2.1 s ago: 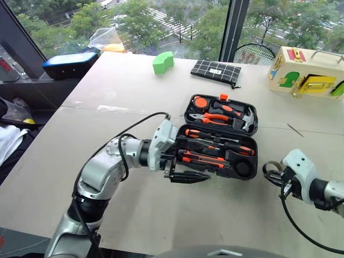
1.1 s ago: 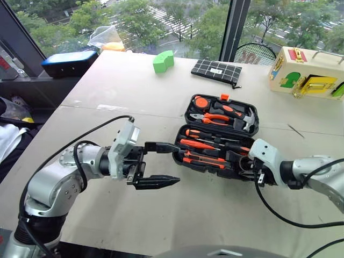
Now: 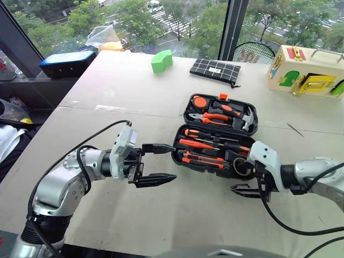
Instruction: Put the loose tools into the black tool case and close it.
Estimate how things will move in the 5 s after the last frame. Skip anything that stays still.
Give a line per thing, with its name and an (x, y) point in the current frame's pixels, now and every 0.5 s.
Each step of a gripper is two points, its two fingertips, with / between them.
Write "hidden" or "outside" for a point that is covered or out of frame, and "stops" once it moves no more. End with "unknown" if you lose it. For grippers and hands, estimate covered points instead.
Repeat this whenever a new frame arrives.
black tool case: (218, 138) (218, 138) (218, 138) (218, 138) (217, 137) (217, 137) (215, 131) (212, 133) (206, 137) (202, 127) (199, 123)
black tape roll: (242, 167) (244, 167) (245, 168) (243, 168) (243, 168) (242, 168) (240, 160) (237, 154) hidden hidden hidden
left gripper: (176, 149)/(177, 176) (176, 149)/(178, 176) (177, 145)/(180, 170) (179, 124)/(183, 138) (183, 102)/(186, 103) (189, 108)/(189, 111) (182, 106)/(183, 109) (163, 115)/(164, 116) (152, 135)/(153, 137) (175, 138)/(175, 140) (187, 126)/(187, 128)
right gripper: (237, 165)/(230, 188) (241, 166)/(234, 190) (248, 163)/(240, 187) (247, 139)/(241, 154) (247, 112)/(245, 114) (248, 118)/(247, 120) (254, 119)/(253, 121) (258, 145)/(257, 147) (251, 167)/(250, 169) (232, 144)/(231, 146) (215, 146)/(214, 148)

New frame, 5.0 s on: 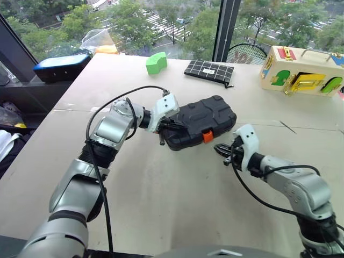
left gripper: (187, 126)/(187, 128) (185, 126)/(186, 128) (184, 127)/(184, 129) (183, 127)/(184, 129) (183, 127)/(183, 130) (183, 128)/(183, 130) (182, 129)/(183, 131) (182, 129)/(183, 131) (181, 129)/(182, 131) stops
right gripper: (215, 146)/(214, 148) (209, 137)/(208, 139) (206, 133)/(205, 135) (206, 135)/(205, 137) (210, 133)/(209, 135) (210, 138)/(208, 141) (209, 144)/(208, 146) (206, 144)/(205, 146) (204, 142)/(203, 144) (204, 141)/(203, 143) (205, 135)/(202, 138)

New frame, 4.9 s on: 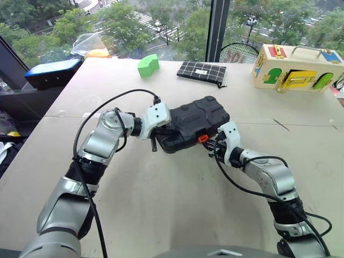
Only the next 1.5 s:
black tool case: (192, 124) (196, 123) (198, 122) (199, 123)
left gripper: (179, 130)/(180, 132) (179, 122)/(181, 124) (170, 116)/(177, 122) (156, 155)/(166, 174)
right gripper: (203, 140)/(202, 142) (214, 114)/(206, 120) (245, 109)/(227, 124) (295, 158)/(276, 184)

